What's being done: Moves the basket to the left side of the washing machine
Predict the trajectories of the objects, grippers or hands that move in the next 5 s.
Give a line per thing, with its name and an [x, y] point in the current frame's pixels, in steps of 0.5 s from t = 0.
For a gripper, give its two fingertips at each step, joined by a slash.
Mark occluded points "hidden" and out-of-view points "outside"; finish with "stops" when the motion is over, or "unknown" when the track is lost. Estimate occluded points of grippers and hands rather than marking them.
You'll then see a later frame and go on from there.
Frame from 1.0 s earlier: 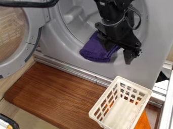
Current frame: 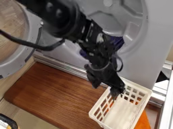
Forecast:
white plastic basket: [121, 106] [121, 106] [121, 106] [125, 104] [124, 97] [83, 86] [54, 89] [52, 86] [51, 87] [51, 88] [50, 88]
black robot gripper: [95, 88]/[114, 99] [95, 97]/[110, 106] [95, 106]/[106, 113] [103, 106]/[107, 109] [101, 97]/[104, 100] [62, 86]/[66, 89] [35, 92]/[38, 94] [35, 87]/[39, 90] [34, 79]/[42, 84] [33, 71]/[46, 79] [32, 62]/[49, 73]

